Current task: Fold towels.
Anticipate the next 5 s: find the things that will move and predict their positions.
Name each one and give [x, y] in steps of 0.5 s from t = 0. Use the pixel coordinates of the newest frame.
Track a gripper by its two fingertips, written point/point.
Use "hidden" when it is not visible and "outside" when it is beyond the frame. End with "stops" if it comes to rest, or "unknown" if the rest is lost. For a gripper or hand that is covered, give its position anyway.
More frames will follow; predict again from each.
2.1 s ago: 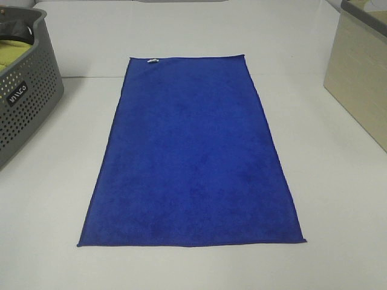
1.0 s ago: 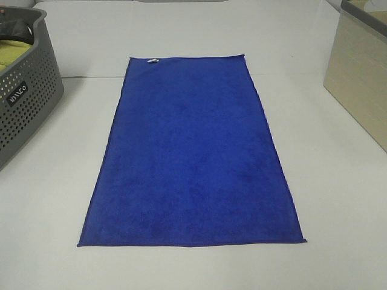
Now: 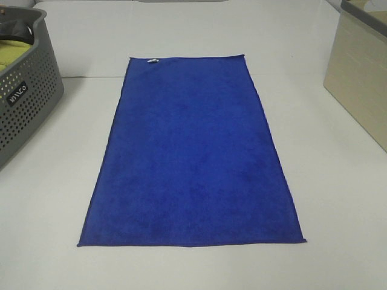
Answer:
left gripper: outside outside outside outside outside outside outside [76, 184]/[47, 204] [94, 207]/[64, 224] [119, 207]/[93, 222] [121, 211]/[103, 220]
right gripper: outside outside outside outside outside outside outside [328, 191]/[368, 198] [290, 198]/[322, 209] [277, 200]/[306, 215] [267, 203]/[290, 217]

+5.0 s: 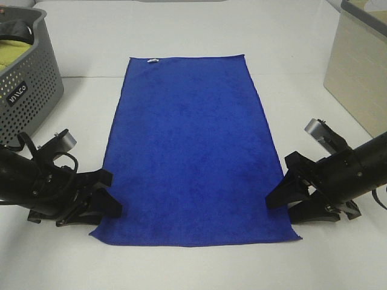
blue towel: [192, 161] [192, 160] [193, 160] [193, 189] [192, 167] [193, 144] [195, 126] [191, 110] [190, 115] [189, 117] [189, 118]
left gripper: [121, 211]/[103, 220] [117, 213]/[113, 217] [103, 220]/[100, 225] [82, 266]/[79, 274] [80, 219]/[77, 226] [94, 156]/[91, 162] [111, 97]/[108, 101] [118, 63]/[115, 67] [124, 71]/[121, 75] [129, 68]/[123, 72] [133, 61]/[125, 65]
right gripper: [267, 203]/[290, 217] [279, 214]/[283, 219] [295, 215]/[298, 219] [317, 257]/[321, 264] [322, 209]/[326, 215] [306, 144]/[309, 149] [284, 82]/[287, 86] [263, 57]/[266, 61] [257, 70]/[260, 73] [250, 74]/[261, 77] [243, 74]/[264, 75]

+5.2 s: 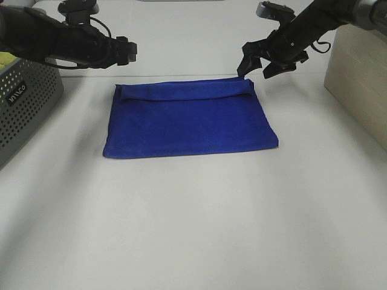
blue towel: [189, 119] [189, 119] [189, 119] [189, 119] [189, 127] [188, 141] [188, 159] [188, 169] [186, 158] [183, 147] [181, 141]
left gripper: [134, 58]/[125, 62] [130, 90]/[103, 103] [125, 126]/[96, 140] [134, 134]/[107, 143] [129, 149]/[108, 155] [111, 169]/[102, 172] [95, 184]/[91, 187] [89, 183]/[83, 187] [100, 159]/[86, 165] [110, 136]/[89, 143] [116, 123]/[94, 131]
right gripper: [239, 74]/[265, 75] [245, 79]/[273, 83] [265, 104]/[292, 108] [258, 123]/[282, 129] [262, 142]/[280, 148] [275, 161]/[284, 164] [288, 186]/[292, 188] [293, 199]/[298, 202] [280, 174]/[288, 178] [268, 149]/[279, 153] [260, 132]/[275, 138]

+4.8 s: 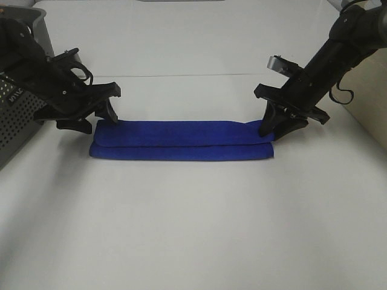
blue towel: [182, 141] [180, 141] [179, 141] [177, 141] [175, 141] [173, 140] [172, 139] [174, 139] [177, 139] stops
left gripper: [117, 121]/[91, 130] [115, 125]/[97, 132] [113, 129]/[103, 133] [117, 132]/[112, 133] [143, 129]/[135, 130] [168, 126]/[158, 127] [185, 115]/[172, 118] [178, 86]/[161, 94] [171, 56]/[150, 71] [163, 43]/[140, 60] [154, 42]/[131, 59]
right gripper: [261, 134]/[273, 138] [259, 130]/[278, 137] [258, 127]/[283, 135] [257, 124]/[286, 134] [255, 124]/[285, 134] [253, 124]/[283, 134] [247, 119]/[276, 131] [225, 103]/[253, 119] [204, 86]/[230, 106] [192, 89]/[217, 110] [186, 105]/[210, 125]

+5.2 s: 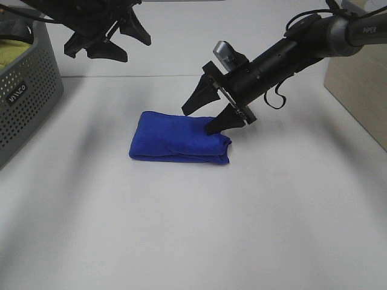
left gripper: [150, 41]/[127, 59] [147, 45]/[123, 61] [117, 49]/[88, 55] outside outside outside outside outside outside outside outside
right gripper: [184, 111]/[207, 130] [206, 108]/[229, 126] [245, 68]/[275, 79] outside outside outside outside outside outside outside outside

